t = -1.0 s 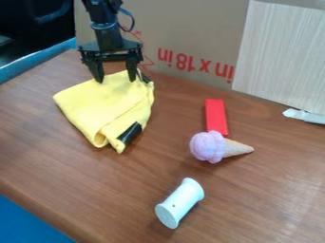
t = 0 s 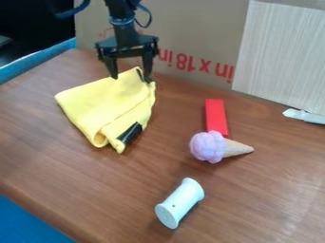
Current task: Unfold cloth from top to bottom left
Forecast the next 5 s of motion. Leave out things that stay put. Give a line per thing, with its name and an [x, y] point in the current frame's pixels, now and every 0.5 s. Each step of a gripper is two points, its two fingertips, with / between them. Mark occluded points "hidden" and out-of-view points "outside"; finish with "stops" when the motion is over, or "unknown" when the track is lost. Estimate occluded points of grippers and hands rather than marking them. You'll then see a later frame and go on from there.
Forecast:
black robot gripper: [115, 79]/[148, 77] [124, 79]/[147, 78] [132, 79]/[147, 80] [139, 80]/[147, 82] [140, 84]/[145, 85] [126, 77]/[134, 75] [110, 80]/[123, 77] [122, 74]/[153, 68] [123, 81]/[154, 76] [127, 86]/[149, 84] [134, 86]/[141, 85]

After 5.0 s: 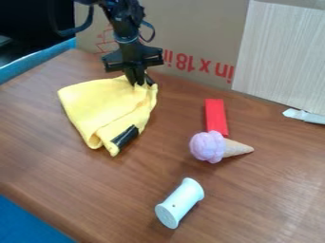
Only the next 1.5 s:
yellow cloth: [110, 108] [110, 106] [107, 104] [101, 103]
black robot gripper: [134, 86]/[141, 85] [122, 72]/[131, 73] [91, 72]/[101, 76] [54, 79]/[62, 84]

